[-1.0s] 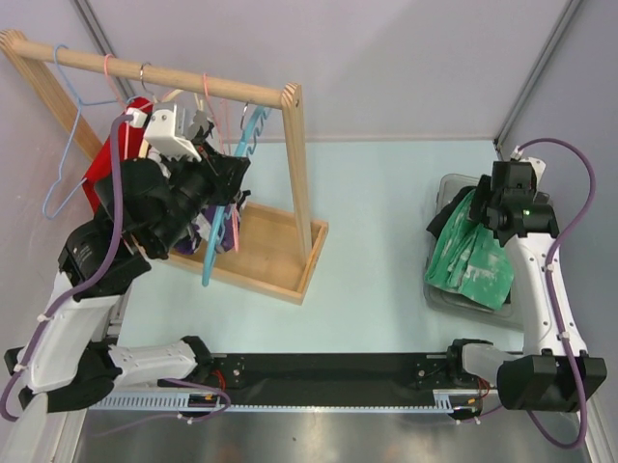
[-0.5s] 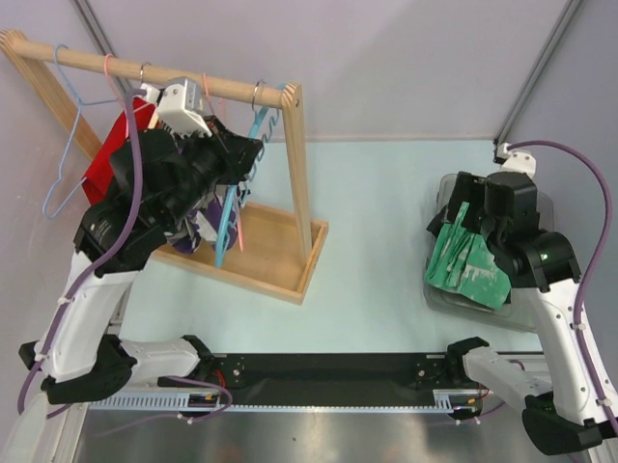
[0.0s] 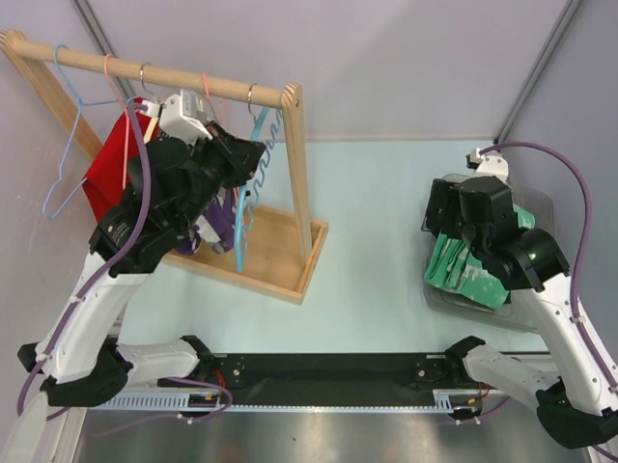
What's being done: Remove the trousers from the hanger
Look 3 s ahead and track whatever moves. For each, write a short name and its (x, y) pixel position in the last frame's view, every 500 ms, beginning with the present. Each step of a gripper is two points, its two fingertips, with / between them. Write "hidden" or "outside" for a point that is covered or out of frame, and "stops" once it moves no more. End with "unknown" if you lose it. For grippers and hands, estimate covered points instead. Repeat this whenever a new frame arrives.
robot's left gripper: (259, 146)/(261, 146) (255, 142)/(257, 141) (248, 158)/(263, 151) (224, 172)/(244, 173) (252, 267)/(255, 295) (288, 317)/(277, 341) (293, 310)/(275, 332)
robot's right gripper: (429, 211)/(469, 216) (416, 215)/(455, 218) (396, 226)/(433, 225) (379, 234)/(412, 232) (352, 265)/(376, 261) (345, 290)/(358, 288) (354, 284)/(361, 284)

